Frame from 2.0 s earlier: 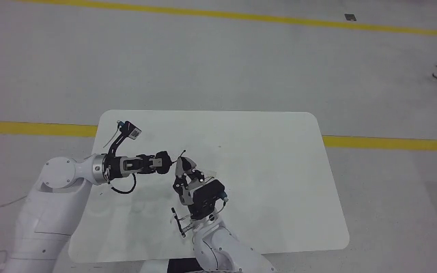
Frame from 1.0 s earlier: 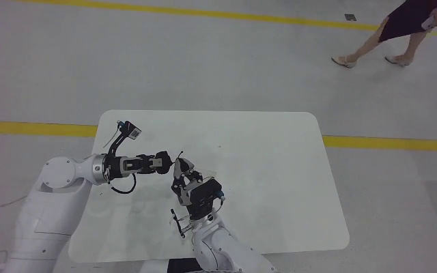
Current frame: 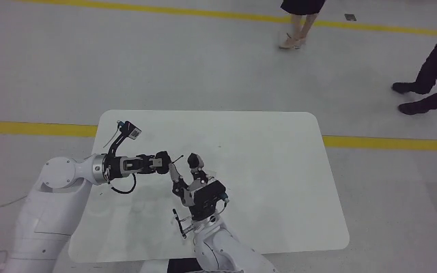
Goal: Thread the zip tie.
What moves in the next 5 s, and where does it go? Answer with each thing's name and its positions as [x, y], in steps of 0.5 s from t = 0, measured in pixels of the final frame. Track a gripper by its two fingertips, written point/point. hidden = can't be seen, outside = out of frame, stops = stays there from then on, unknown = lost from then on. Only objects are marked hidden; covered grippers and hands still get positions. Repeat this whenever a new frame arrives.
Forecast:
black zip tie: [173, 162] [173, 162] [167, 153] [159, 136] [161, 131] [163, 126] [165, 123] [168, 123] [168, 123] [170, 125] [171, 126]
black zip tie: [162, 163] [162, 163] [157, 156] [150, 144] [152, 140] [154, 136] [157, 133] [160, 132] stops
left gripper: [171, 162]/[171, 164] [171, 162]/[171, 164] [166, 155]/[166, 156] [158, 141]/[158, 142] [160, 136]/[160, 138] [161, 132]/[162, 134] [164, 129]/[165, 131] [167, 129]/[167, 131] [167, 129]/[167, 131] [170, 131]/[170, 133] [171, 132]/[171, 134]
right gripper: [169, 163]/[192, 154] [168, 170]/[203, 155] [167, 174]/[210, 156] [167, 174]/[210, 156] [167, 174]/[210, 156] [167, 174]/[210, 156] [167, 174]/[209, 156] [163, 173]/[207, 153] [154, 173]/[199, 147] [162, 164]/[205, 137] [165, 158]/[207, 131]

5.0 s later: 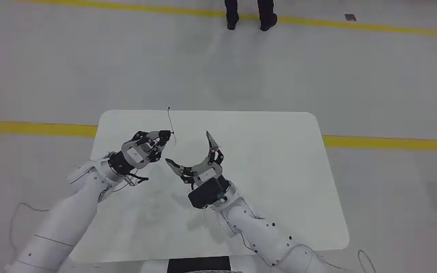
black zip tie: [171, 126] [171, 126] [171, 126] [171, 126] [173, 126] [172, 129] [174, 132] [176, 134] [181, 136] [184, 136] [185, 139]
right gripper: [165, 158]/[207, 131] [169, 147]/[187, 133] [171, 145]/[181, 136] [169, 143]/[178, 136] [174, 140]/[175, 139] [178, 140]/[180, 139] [184, 140]/[185, 140] [189, 140]/[190, 140] [194, 140]/[195, 139] [198, 140]/[199, 139] [205, 139]/[206, 138]

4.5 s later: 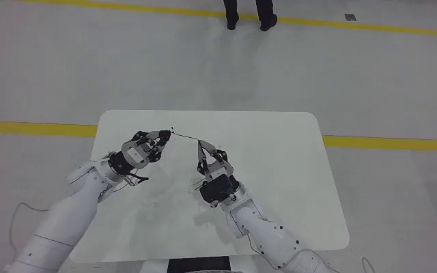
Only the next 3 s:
right gripper: [198, 140]/[199, 139] [205, 139]/[206, 138] [211, 138]/[213, 138] [214, 140]/[222, 135] [201, 149]/[243, 127] [234, 134]/[279, 117] [234, 134]/[279, 117]

